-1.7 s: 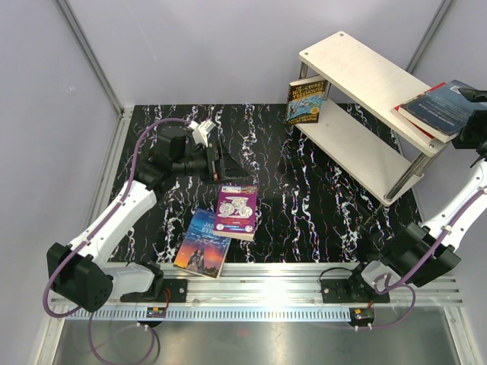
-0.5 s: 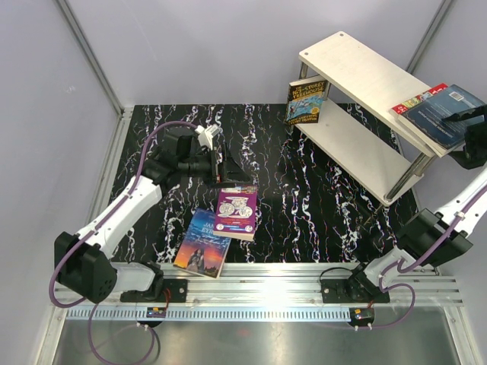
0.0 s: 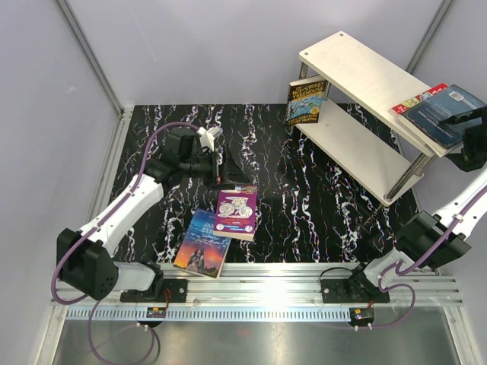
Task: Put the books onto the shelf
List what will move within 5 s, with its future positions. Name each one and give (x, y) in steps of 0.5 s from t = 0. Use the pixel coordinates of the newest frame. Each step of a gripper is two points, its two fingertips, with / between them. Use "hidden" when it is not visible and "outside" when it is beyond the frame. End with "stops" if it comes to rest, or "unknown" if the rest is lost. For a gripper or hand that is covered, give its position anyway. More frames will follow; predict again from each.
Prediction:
purple book: (236, 211) (236, 211) (236, 211) (236, 211) (236, 211) (236, 211) (236, 211) (236, 211) (239, 212) (244, 211) (252, 200)
robot's left gripper: (235, 187)/(250, 181) (236, 186)/(250, 180) (237, 186)/(251, 181) (238, 189)/(253, 184) (239, 188)/(254, 183) (236, 187)/(253, 181) (211, 195)/(233, 188) (209, 202)/(230, 196) (219, 209)/(237, 204) (232, 206)/(234, 206) (238, 202)/(241, 201)
robot's right gripper: (443, 123)/(448, 155) (458, 118)/(466, 151) outside (480, 147)/(480, 147) (449, 148)/(449, 148) (460, 126)/(471, 147) (355, 144)/(366, 163) (275, 187)/(293, 198) (259, 203)/(273, 214) (252, 205)/(264, 214) (253, 200)/(267, 210)

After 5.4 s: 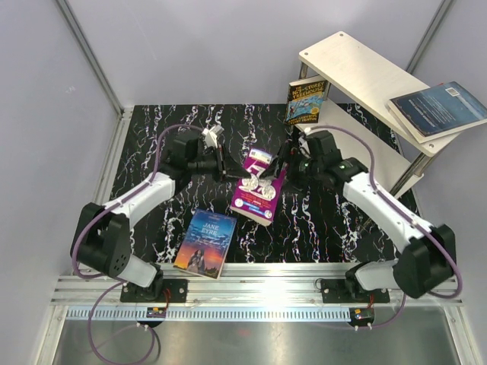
purple book: (259, 186) (267, 162) (268, 155) (266, 148) (264, 140) (267, 141) (292, 139) (383, 108) (440, 95) (444, 105) (441, 110)
robot's left gripper: (249, 177)/(251, 175) (256, 148)/(256, 145) (255, 144)/(253, 141) (254, 140)/(252, 137) (249, 131)/(247, 127) (251, 137)/(250, 134) (254, 148)/(256, 140) (234, 163)/(248, 155) (227, 168)/(241, 162) (226, 171)/(240, 164) (225, 173)/(239, 167)
robot's right gripper: (261, 177)/(280, 189) (268, 161)/(286, 173) (272, 161)/(287, 173) (277, 163)/(293, 174) (273, 160)/(287, 170) (272, 149)/(275, 151) (286, 153)/(291, 155) (374, 93)/(382, 97) (455, 97)/(457, 106) (444, 101)/(445, 109) (444, 109)/(451, 143)

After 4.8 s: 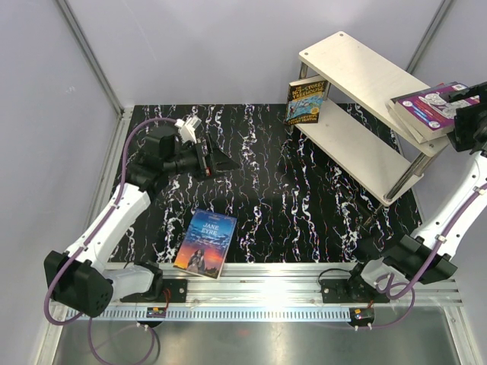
blue and orange Jane Eyre book: (205, 243) (205, 243) (205, 243) (205, 243) (207, 244) (209, 244) (211, 244) (211, 244) (215, 238) (227, 217) (236, 202)
robot's left gripper: (225, 173)/(239, 166) (226, 174)/(239, 167) (224, 178)/(238, 172) (189, 193)/(210, 184) (180, 226)/(202, 216) (192, 232)/(212, 221) (195, 231)/(214, 221) (197, 230)/(216, 220) (201, 214)/(219, 207) (207, 180)/(220, 179) (233, 182)/(231, 176)
robot's right gripper: (444, 96)/(449, 129) (441, 121)/(450, 154) (438, 109)/(450, 143) (327, 163)/(347, 183) (254, 213)/(277, 223) (224, 216)/(242, 227) (220, 216)/(240, 227) (225, 225)/(234, 228) (227, 221)/(233, 222) (237, 197)/(243, 197) (248, 184)/(254, 185)

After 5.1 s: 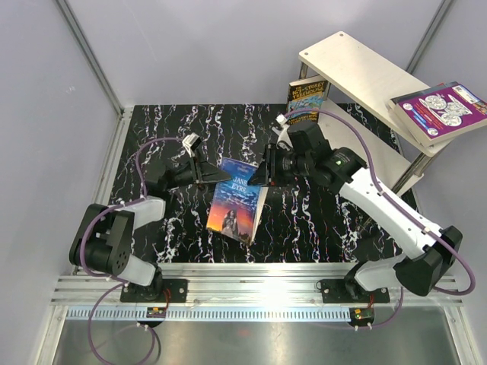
blue and orange Jane Eyre book: (237, 201) (247, 183) (266, 171) (293, 151) (306, 129) (312, 115) (314, 113) (317, 115) (320, 116) (319, 114) (315, 113)
robot's left gripper: (234, 181)/(232, 176) (249, 162)/(251, 163) (269, 155)/(273, 156) (302, 116)/(306, 117) (306, 111)/(310, 112) (308, 101)/(312, 104) (310, 95)/(314, 97) (312, 105)/(317, 108) (305, 99)/(326, 111) (302, 115)/(320, 125) (307, 114)/(312, 117)
robot's right gripper: (249, 183)/(255, 183) (252, 170)/(275, 174) (327, 151)/(355, 159) (352, 160)/(382, 173) (344, 168)/(375, 180) (336, 176)/(365, 188) (323, 187)/(351, 198) (321, 193)/(346, 205) (320, 194)/(345, 206) (321, 194)/(345, 207) (323, 197)/(346, 211)

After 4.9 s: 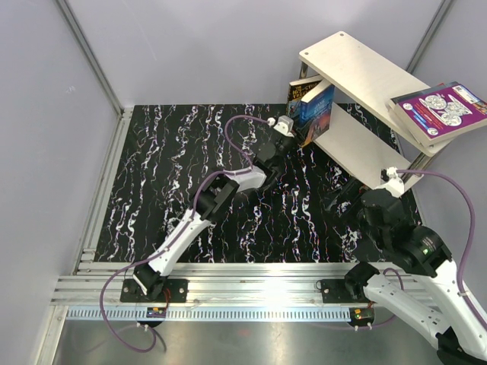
robot's left gripper: (306, 115)/(311, 118) (307, 104)/(316, 109) (301, 96)/(305, 98) (302, 96)/(307, 98) (291, 91)/(312, 100) (293, 95)/(312, 104) (290, 115)/(309, 124) (270, 119)/(290, 125) (239, 146)/(261, 150) (238, 132)/(263, 139) (194, 160)/(224, 164)
robot's right gripper: (323, 196)/(346, 211) (321, 198)/(344, 212) (315, 197)/(338, 210) (317, 199)/(339, 214) (316, 199)/(338, 214) (318, 200)/(339, 216) (321, 201)/(341, 217) (322, 202)/(343, 218) (321, 199)/(346, 210) (316, 185)/(342, 194) (344, 193)/(367, 200)

